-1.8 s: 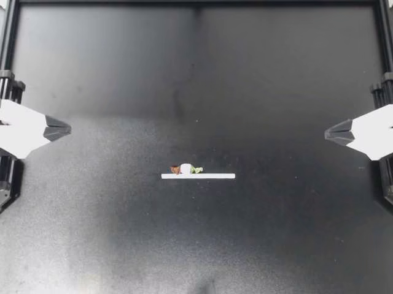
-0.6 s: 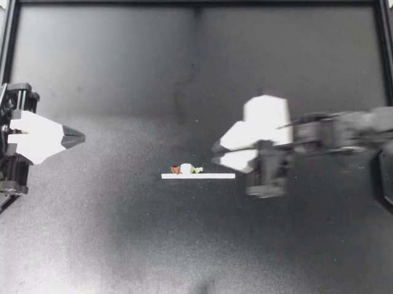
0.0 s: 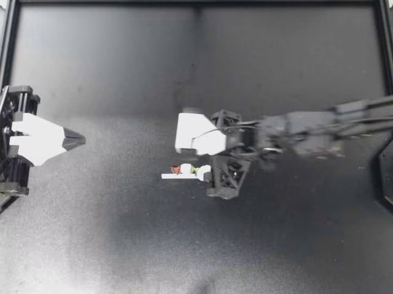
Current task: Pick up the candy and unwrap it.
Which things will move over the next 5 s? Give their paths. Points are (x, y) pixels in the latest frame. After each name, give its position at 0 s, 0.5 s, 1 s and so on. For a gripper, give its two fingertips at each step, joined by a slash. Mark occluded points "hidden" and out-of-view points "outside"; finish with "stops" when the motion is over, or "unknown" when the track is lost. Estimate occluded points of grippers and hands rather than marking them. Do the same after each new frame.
wrapped candy: (186, 169) (186, 169) (182, 166) (184, 162) (185, 158) (187, 154) (186, 155) (185, 156) (195, 155) (194, 153) (188, 154)
robot's left gripper: (71, 136)/(71, 140) (71, 137)/(71, 140) (72, 137)/(72, 141) (92, 142)/(92, 146) (131, 127)/(130, 161) (157, 132)/(155, 166) (163, 133)/(162, 166) (163, 149)/(163, 150) (157, 149)/(157, 149) (158, 150)/(158, 150) (160, 128)/(159, 172)
robot's right gripper: (200, 177)/(203, 146) (201, 176)/(203, 151) (201, 169)/(201, 163) (201, 167)/(201, 167) (212, 160)/(212, 160) (210, 156)/(210, 155) (210, 156)/(210, 156) (209, 156)/(209, 156) (220, 157)/(220, 157) (218, 154)/(218, 154) (212, 155)/(212, 155)

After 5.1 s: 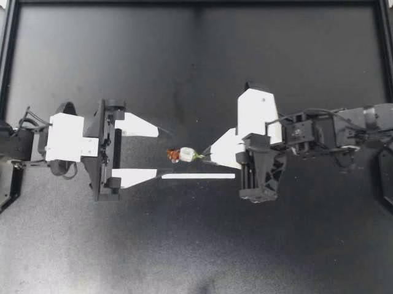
robot's left gripper: (162, 130)/(160, 171) (162, 134)/(161, 165) (161, 149)/(161, 149) (157, 150)/(157, 150) (157, 149)/(157, 149) (157, 149)/(157, 149) (157, 149)/(157, 150) (157, 149)/(157, 150) (157, 150)/(157, 150) (154, 149)/(153, 155) (159, 123)/(161, 163)
robot's right gripper: (210, 156)/(210, 156) (207, 156)/(207, 156) (207, 156)/(207, 156) (215, 155)/(215, 155) (214, 155)/(214, 155) (208, 172)/(209, 134) (193, 166)/(195, 128) (189, 157)/(190, 134) (192, 146)/(192, 144) stops

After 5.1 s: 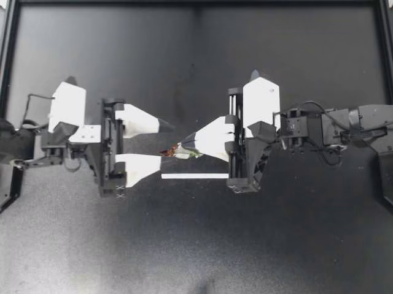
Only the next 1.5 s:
wrapped candy: (181, 153) (184, 151) (185, 148) (187, 145)
robot's left gripper: (163, 123)/(164, 162) (170, 115)/(177, 149) (169, 116)/(176, 150) (169, 129)/(169, 169)
robot's right gripper: (191, 143)/(192, 142) (191, 157)/(191, 156) (195, 145)/(195, 144) (197, 140)/(197, 139)

